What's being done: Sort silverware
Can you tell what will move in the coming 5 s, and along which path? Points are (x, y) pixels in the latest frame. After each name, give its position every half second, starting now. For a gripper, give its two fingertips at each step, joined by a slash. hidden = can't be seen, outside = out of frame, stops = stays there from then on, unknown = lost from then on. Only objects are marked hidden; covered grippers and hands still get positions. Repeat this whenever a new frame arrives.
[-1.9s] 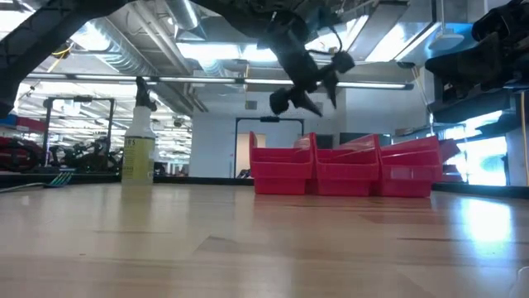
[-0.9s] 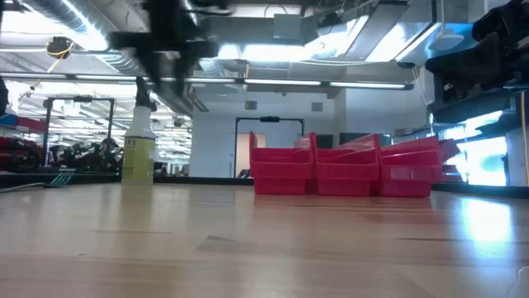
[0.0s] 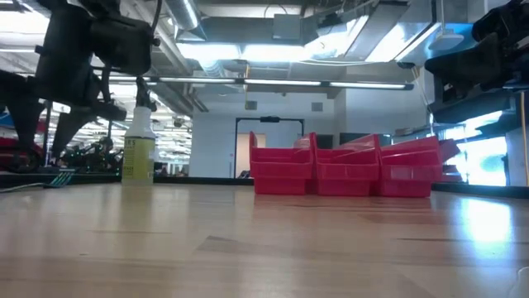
metal fork: (35, 185) (35, 185) (35, 185) (35, 185) (44, 186) (91, 190) (92, 190) (96, 190) (111, 183) (127, 177) (142, 171)
robot's left gripper: (30, 150)/(54, 156) (44, 160)/(70, 163) (24, 176)/(50, 182) (20, 184)/(46, 190) (32, 188)/(57, 192) (91, 192)/(116, 191) (99, 189)/(122, 189) (106, 190)/(112, 190) (109, 190)/(112, 190) (111, 190)/(112, 190) (151, 172)/(151, 172)

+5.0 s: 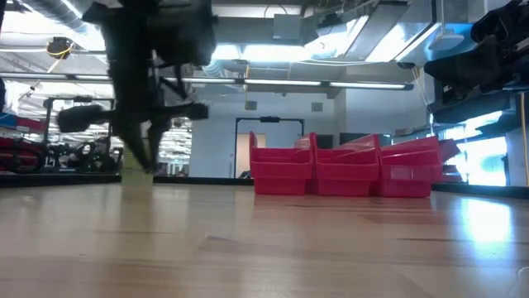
metal fork: (142, 171) (213, 132) (264, 105) (287, 113) (278, 127) hidden hidden hidden hidden hidden hidden
robot's left gripper: (151, 172)/(151, 172) (225, 119)/(225, 119) (264, 98)/(265, 97) (291, 107)/(291, 107) (278, 127)/(278, 127) (277, 135)/(277, 135) (276, 138)/(286, 135) (275, 84)/(286, 81) (254, 78)/(263, 77) (226, 99)/(230, 94) (185, 106)/(184, 100)

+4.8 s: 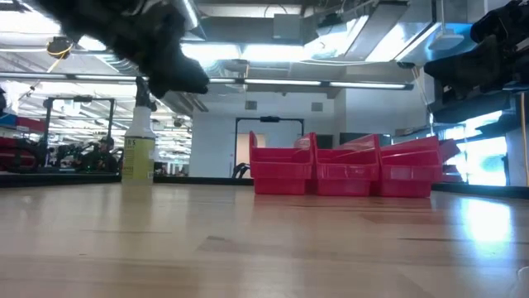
robot's left gripper: (209, 91)/(210, 84) (157, 140)/(152, 136) (150, 138)/(139, 137) (144, 133)/(135, 132) (140, 94)/(132, 92) (139, 68)/(131, 64) (127, 64)/(115, 58) (133, 67)/(122, 59) stops
robot's right gripper: (429, 62)/(429, 62) (433, 57)/(433, 57) (431, 51)/(431, 51) (431, 53)/(431, 53) (430, 54)/(430, 54) (430, 54)/(430, 54) (430, 53)/(430, 53) (429, 53)/(428, 53) (429, 62)/(429, 62) stops

